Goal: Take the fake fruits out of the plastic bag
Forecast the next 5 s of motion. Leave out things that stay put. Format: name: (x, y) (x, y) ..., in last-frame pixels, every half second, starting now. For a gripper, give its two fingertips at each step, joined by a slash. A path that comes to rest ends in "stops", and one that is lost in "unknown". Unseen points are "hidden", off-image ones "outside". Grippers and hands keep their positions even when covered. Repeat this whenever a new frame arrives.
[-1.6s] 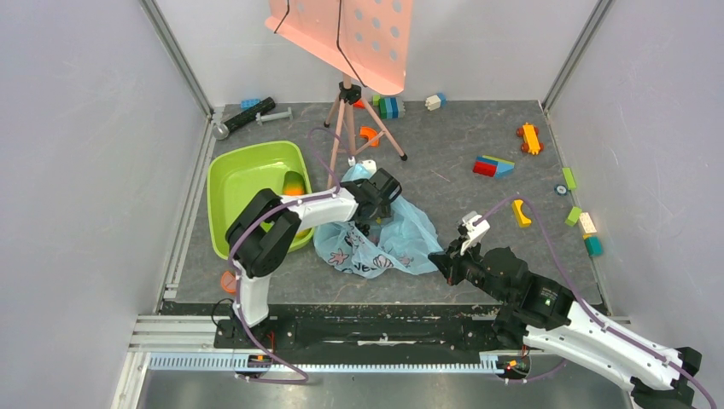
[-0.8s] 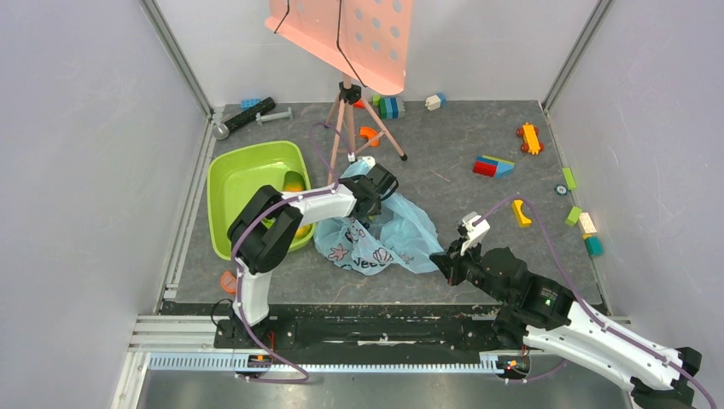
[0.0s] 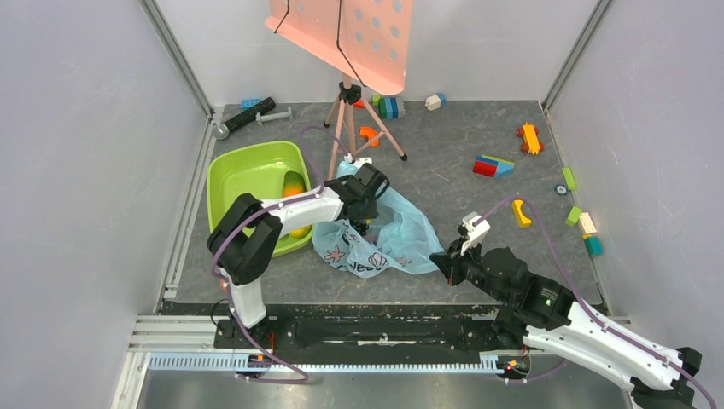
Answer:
yellow banana: hidden hidden (379, 222) (384, 230) (387, 239) (386, 208) (316, 170) (289, 188) (270, 188) (259, 186) (255, 184)
robot's left gripper: (364, 213)/(371, 213) (364, 213)/(372, 212) (383, 220)/(389, 220) (388, 235)/(393, 235) (384, 254)/(386, 257) (381, 231)/(379, 236) (326, 183)/(331, 184) (297, 199)/(303, 197) (274, 204)/(280, 200) (273, 208)/(288, 196) (276, 172)/(294, 160)

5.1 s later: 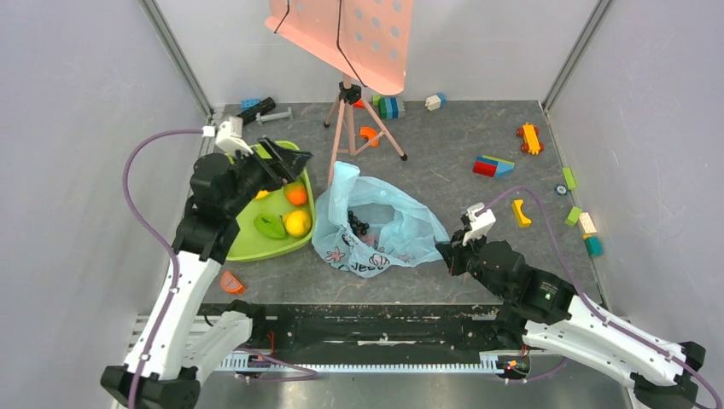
light blue plastic bag: (377, 226) (388, 229) (398, 229) (397, 230) (399, 231) (395, 232) (389, 234) (386, 242) (384, 246) (381, 246) (378, 245)
bunch of dark grapes: (358, 224) (366, 229) hidden hidden hidden hidden hidden (373, 238) stops
robot's left gripper: (291, 161)/(310, 154) (385, 198)/(404, 206) (379, 225)/(399, 232) (371, 230)/(393, 238) (369, 235)/(390, 242) (367, 237)/(389, 244) (366, 240)/(387, 247) (356, 265)/(370, 270) (358, 275)/(368, 279) (356, 284)/(363, 287) (357, 284)/(364, 287)
robot's right gripper: (437, 244)/(437, 243) (458, 222)/(459, 222) (461, 222)/(476, 218) (468, 202)/(505, 192) (449, 183)/(487, 166) (405, 203)/(428, 181) (398, 233)/(403, 228) (411, 262)/(413, 260) (404, 261)/(407, 259) (381, 263)/(395, 251) (368, 271)/(389, 255)

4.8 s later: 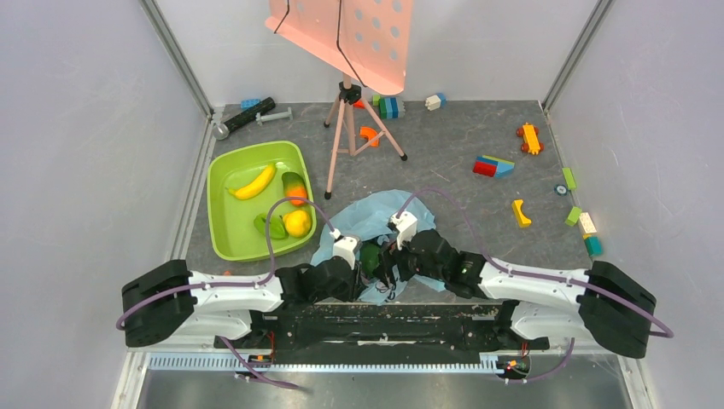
dark green avocado: (370, 258) (367, 257) (365, 256) (370, 250) (379, 243) (388, 236) (385, 237) (384, 240) (379, 237) (315, 200) (268, 196)
robot's left gripper: (357, 284)/(364, 287) (357, 284)/(364, 286) (357, 283)/(364, 286) (351, 276)/(369, 283) (363, 256)/(385, 267) (362, 244)/(380, 249) (376, 245)/(394, 245) (379, 240)/(391, 239) (378, 238)/(389, 238) (301, 187)/(318, 180) (258, 205)/(273, 193)
robot's right gripper: (373, 271)/(392, 255) (363, 268)/(386, 254) (363, 263)/(381, 253) (366, 253)/(381, 245) (380, 245)/(395, 236) (391, 248)/(404, 233) (386, 253)/(396, 235) (385, 256)/(394, 237) (386, 259)/(400, 231) (408, 238)/(431, 216) (412, 240)/(439, 223)

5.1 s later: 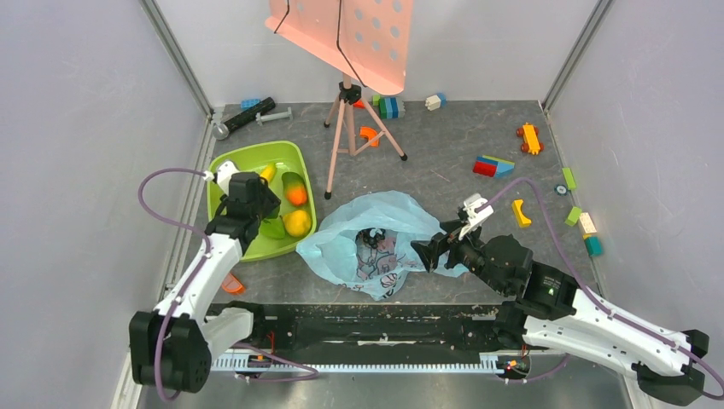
robot's left gripper: (256, 207)/(272, 195) (255, 208)/(269, 196) (254, 211)/(276, 192) (264, 180)/(289, 165) (311, 208)/(329, 210) (365, 258)/(374, 264) (353, 267)/(362, 271) (350, 269)/(358, 272) (353, 285)/(360, 288) (357, 293)/(363, 295) (357, 292)/(363, 294)
robot's right gripper: (412, 241)/(439, 224) (413, 245)/(440, 227) (415, 243)/(442, 224) (393, 254)/(409, 235) (390, 267)/(395, 262) (398, 286)/(401, 282) (398, 291)/(401, 287) (383, 268)/(387, 264) (385, 252)/(390, 249) (397, 269)/(402, 265) (381, 260)/(388, 252)

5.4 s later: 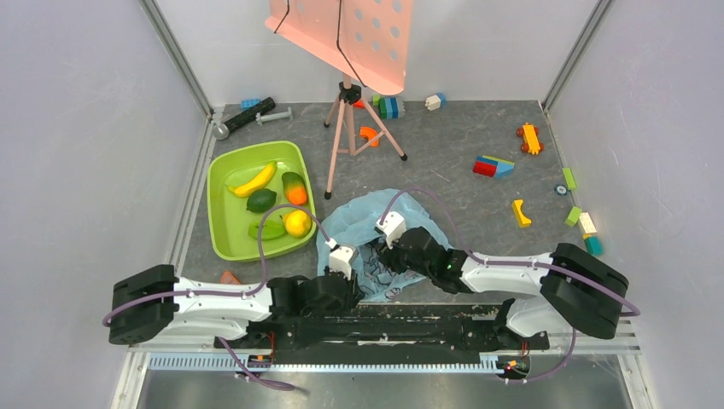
bunch of dark grapes: (377, 245) (373, 241) (369, 236) (364, 232) (367, 231) (373, 234) (379, 244) (385, 246) (377, 226) (357, 195) (309, 189)
robot's left gripper: (358, 290)/(363, 293) (356, 289)/(362, 291) (353, 288)/(358, 290) (348, 287)/(352, 289) (345, 287)/(350, 289) (344, 286)/(349, 288) (344, 285)/(350, 287) (344, 278)/(353, 280) (337, 265)/(355, 270) (316, 237)/(334, 244) (295, 228)/(314, 236)
robot's right gripper: (379, 256)/(389, 246) (377, 252)/(387, 241) (374, 250)/(382, 240) (367, 240)/(372, 232) (370, 235)/(371, 235) (378, 235)/(378, 235) (389, 244)/(389, 244) (396, 250)/(397, 250) (395, 225)/(395, 224) (369, 192)/(369, 192) (317, 185)/(317, 184)

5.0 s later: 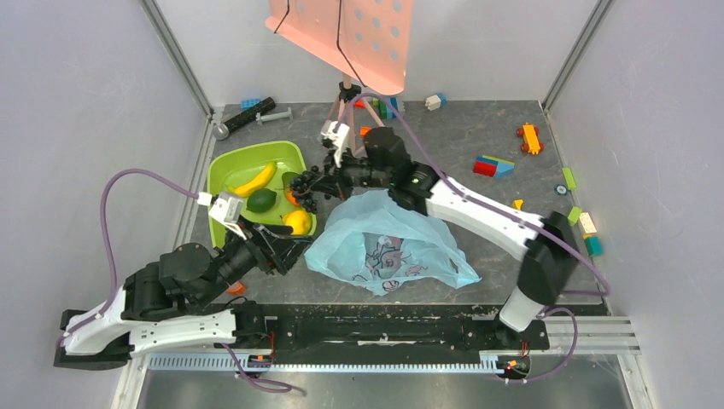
light blue plastic bag: (389, 244) (389, 244) (389, 244) (390, 244) (393, 244) (393, 241) (390, 230) (390, 225) (402, 230) (419, 221) (419, 220)
bunch of dark grapes: (304, 189) (270, 202) (280, 208) stops
robot's left gripper: (295, 228)/(314, 236) (292, 229)/(311, 238) (291, 231)/(309, 240) (297, 231)/(319, 240) (323, 235)/(352, 248) (315, 231)/(342, 244) (304, 230)/(331, 240) (300, 228)/(326, 238) (301, 229)/(327, 239) (303, 231)/(333, 240) (308, 234)/(340, 245)
robot's right gripper: (312, 185)/(312, 185) (278, 197)/(279, 195) (278, 200)/(286, 187) (314, 174)/(330, 154) (386, 230)/(406, 203) (403, 240)/(413, 215) (407, 197)/(407, 197) (417, 185)/(417, 184) (424, 177)/(439, 168) (428, 186)/(465, 164) (431, 215)/(466, 198)

